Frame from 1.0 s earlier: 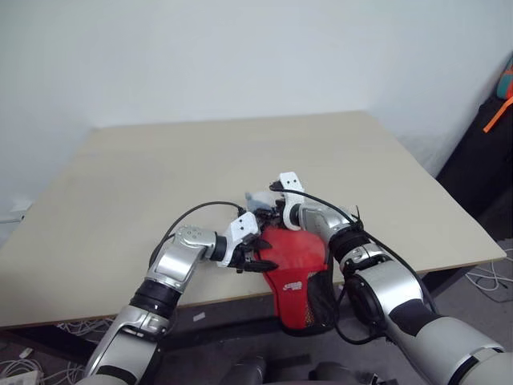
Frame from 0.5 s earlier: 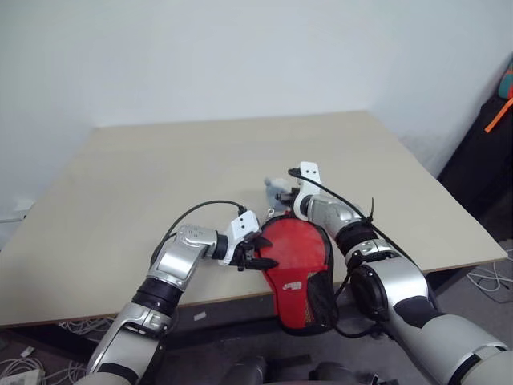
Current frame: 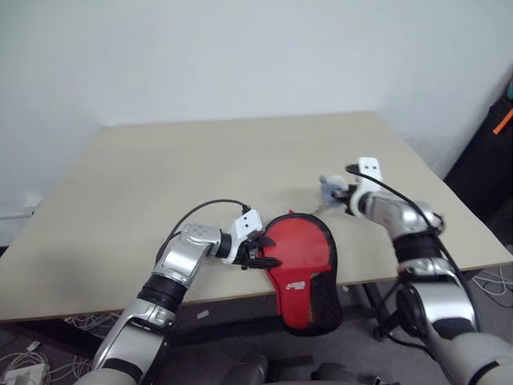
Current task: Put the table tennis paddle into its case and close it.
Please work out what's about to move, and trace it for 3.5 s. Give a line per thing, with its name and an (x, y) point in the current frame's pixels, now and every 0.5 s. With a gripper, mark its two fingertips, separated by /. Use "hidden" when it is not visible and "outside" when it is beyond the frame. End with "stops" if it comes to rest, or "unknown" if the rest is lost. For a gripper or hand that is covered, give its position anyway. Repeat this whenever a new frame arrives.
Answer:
blue and white plush zipper charm: (334, 191) (365, 246) (371, 300) (362, 327) (343, 323) hidden (360, 355) (356, 346)
left gripper: (282, 262)/(276, 243) (285, 263)/(280, 244) (286, 257)/(281, 238) (286, 254)/(280, 236) (285, 252)/(277, 234) (279, 251)/(273, 233) (264, 250)/(259, 235) (240, 267)/(239, 249)
right gripper: (331, 195)/(335, 191) (366, 252)/(370, 249) (377, 310)/(382, 306) (372, 342)/(377, 337) (352, 334)/(361, 303) (349, 269)/(365, 247) (335, 215)/(356, 203) (317, 217)/(336, 206)

